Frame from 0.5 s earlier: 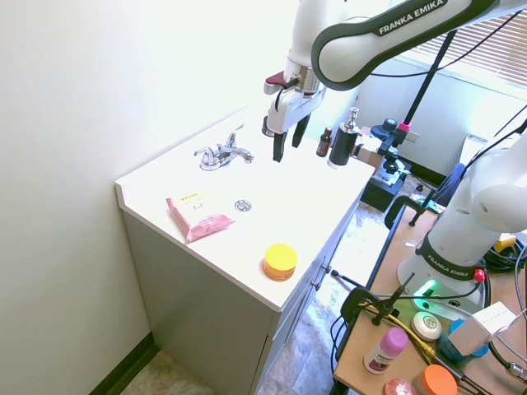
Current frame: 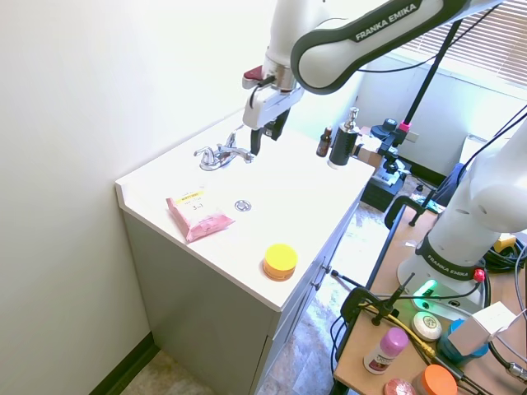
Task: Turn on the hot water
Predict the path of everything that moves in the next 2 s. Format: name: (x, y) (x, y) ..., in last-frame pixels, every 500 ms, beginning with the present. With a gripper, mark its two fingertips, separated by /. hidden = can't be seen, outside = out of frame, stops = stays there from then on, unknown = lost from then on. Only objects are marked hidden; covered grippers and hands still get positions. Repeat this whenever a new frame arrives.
robot gripper: (255, 155)/(274, 140) (211, 142)/(233, 128) (200, 149)/(222, 133) (205, 157)/(226, 139) (220, 156)/(239, 139)

